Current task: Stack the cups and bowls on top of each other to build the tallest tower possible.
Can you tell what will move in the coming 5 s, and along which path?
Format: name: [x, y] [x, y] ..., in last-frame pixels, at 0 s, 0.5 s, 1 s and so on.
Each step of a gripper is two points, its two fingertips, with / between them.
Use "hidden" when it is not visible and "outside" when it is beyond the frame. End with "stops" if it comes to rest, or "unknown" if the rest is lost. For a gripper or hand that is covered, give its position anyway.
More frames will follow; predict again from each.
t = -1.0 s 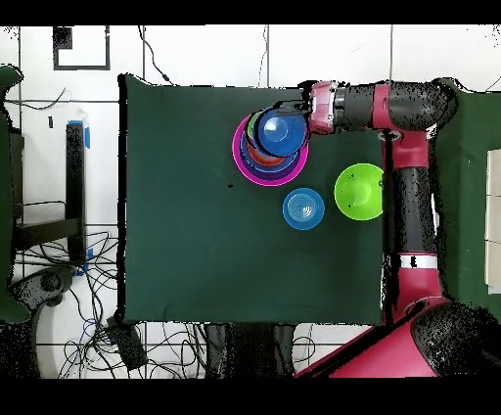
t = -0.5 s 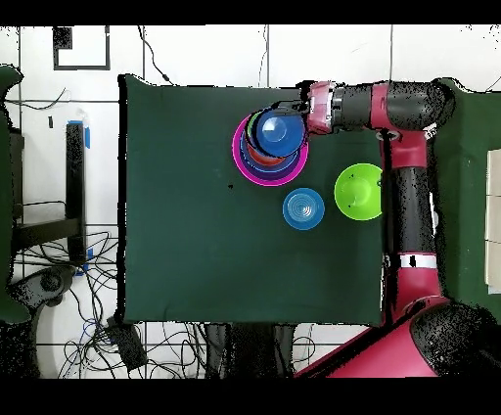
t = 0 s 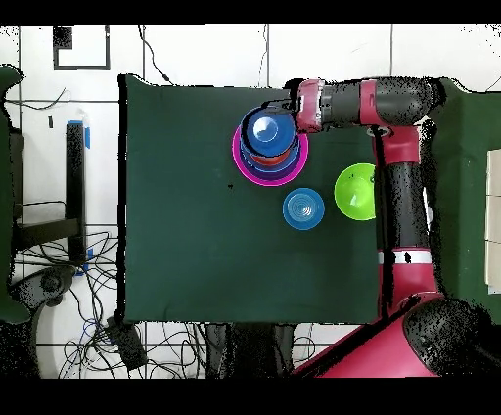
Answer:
blue bowl: [270, 130] [255, 124] [249, 105] [259, 93] [270, 91] [276, 97] [276, 102] [277, 105] [275, 104] [278, 104] [282, 106]
gripper: [268, 108]/[268, 108] [255, 101]/[255, 101] [246, 82]/[246, 82] [253, 68]/[253, 68] [272, 63]/[272, 63] [278, 73]/[278, 73] [276, 79]/[276, 79] [278, 81]/[278, 81] [276, 80]/[276, 80] [277, 80]/[277, 80] [283, 83]/[283, 83]

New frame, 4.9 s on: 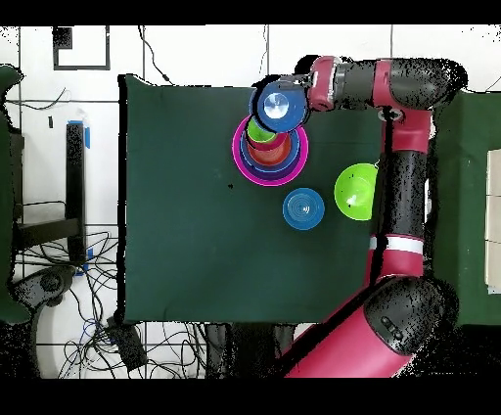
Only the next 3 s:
blue bowl: [282, 106] [282, 106] [268, 111] [261, 114] [254, 103] [255, 96] [259, 97]
gripper: [283, 83]/[283, 83] [281, 82]/[281, 82] [267, 89]/[267, 89] [260, 90]/[260, 90] [254, 76]/[254, 76] [256, 71]/[256, 71] [263, 75]/[263, 75]

